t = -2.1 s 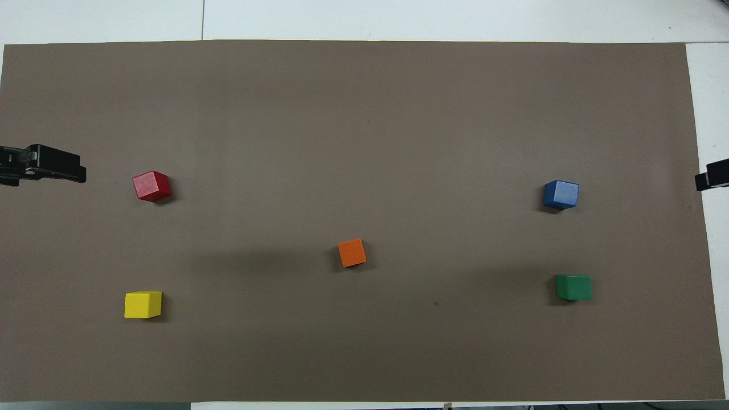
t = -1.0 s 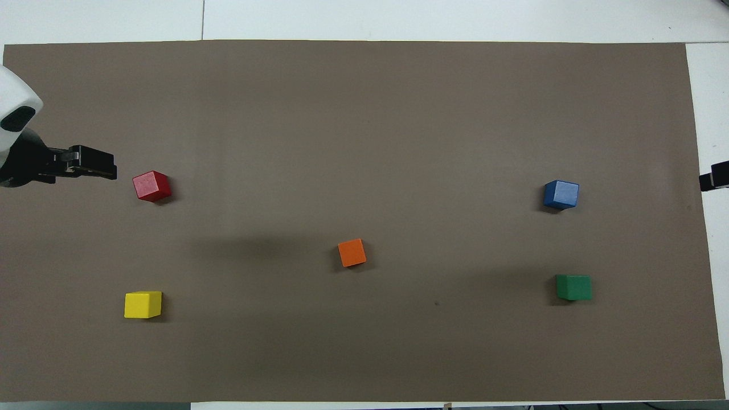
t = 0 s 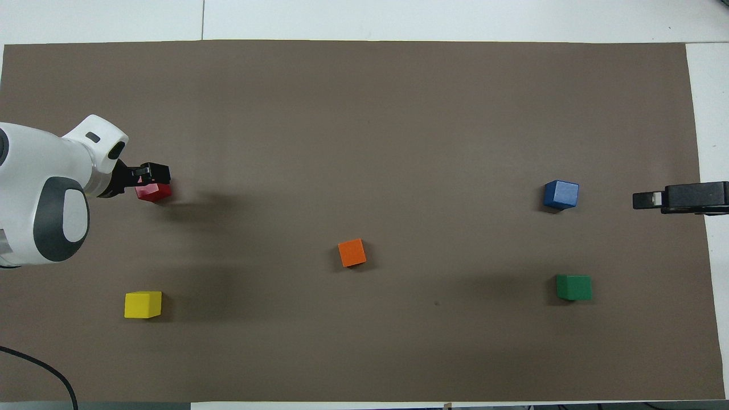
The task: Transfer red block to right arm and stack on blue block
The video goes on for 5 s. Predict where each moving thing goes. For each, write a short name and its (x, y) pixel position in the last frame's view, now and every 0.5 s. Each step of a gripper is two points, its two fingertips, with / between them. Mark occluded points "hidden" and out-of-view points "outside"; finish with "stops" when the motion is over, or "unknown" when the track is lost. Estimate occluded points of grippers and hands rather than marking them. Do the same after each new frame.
red block: (151, 187) (153, 187) (156, 188) (196, 197) (285, 211) (368, 238) (422, 260) (418, 260) (418, 260) (419, 258) (424, 248)
robot's left gripper: (166, 179)/(125, 188) (176, 180)/(137, 191) (165, 182)/(143, 189) (204, 186)/(183, 203) (295, 194)/(283, 226) (354, 203)/(350, 241) (430, 240)/(434, 278) (421, 241)/(426, 278) (421, 242)/(426, 279) (415, 235)/(423, 289) (377, 228)/(383, 295)
robot's right gripper: (661, 206)/(634, 201) (621, 206)/(605, 201) (577, 213)/(578, 213) (527, 211)/(550, 210) (464, 227)/(496, 225) (432, 254)/(469, 250) (416, 262)/(452, 258) (409, 259)/(448, 256) (405, 259)/(427, 256) stops

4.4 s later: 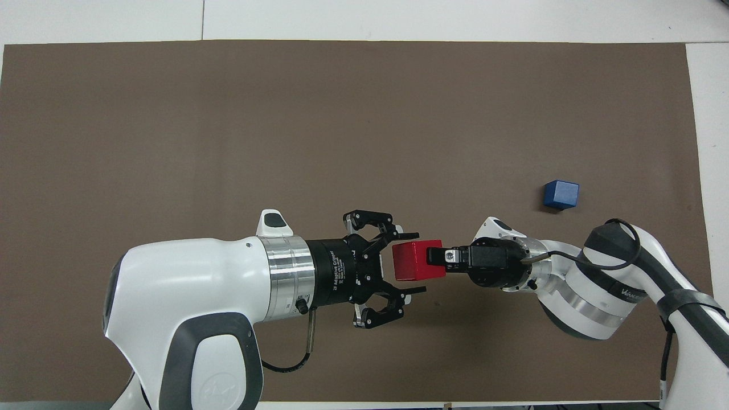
red block: (418, 260) (423, 249) (428, 239) (462, 244) (517, 253) (587, 223) (605, 202) (596, 191) (586, 180) (579, 179) (568, 182)
robot's left gripper: (418, 238)/(424, 284) (395, 230)/(402, 297) (286, 213)/(285, 277) (201, 208)/(183, 263) (145, 220)/(99, 255) (92, 204)/(28, 221) (95, 188)/(31, 201) (104, 191)/(39, 199) stops
robot's right gripper: (406, 258)/(428, 255) (407, 256)/(431, 253) (414, 240)/(436, 232) (446, 248)/(456, 238) (514, 254)/(507, 247) (606, 218)/(581, 217) (623, 193)/(595, 191) (609, 188)/(582, 183) (598, 178)/(573, 173) (595, 176)/(570, 170) (582, 181)/(558, 176)

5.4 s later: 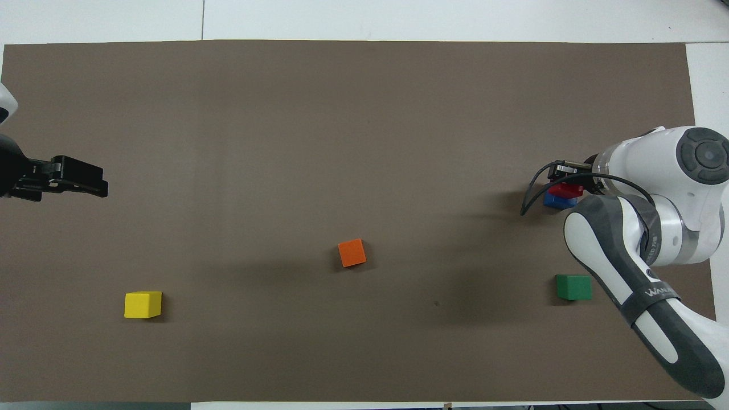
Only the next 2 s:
robot's right gripper: (582, 183)/(555, 176) (591, 184)/(550, 174) (647, 169)/(596, 160) (724, 202)/(660, 192) outside/(695, 198)

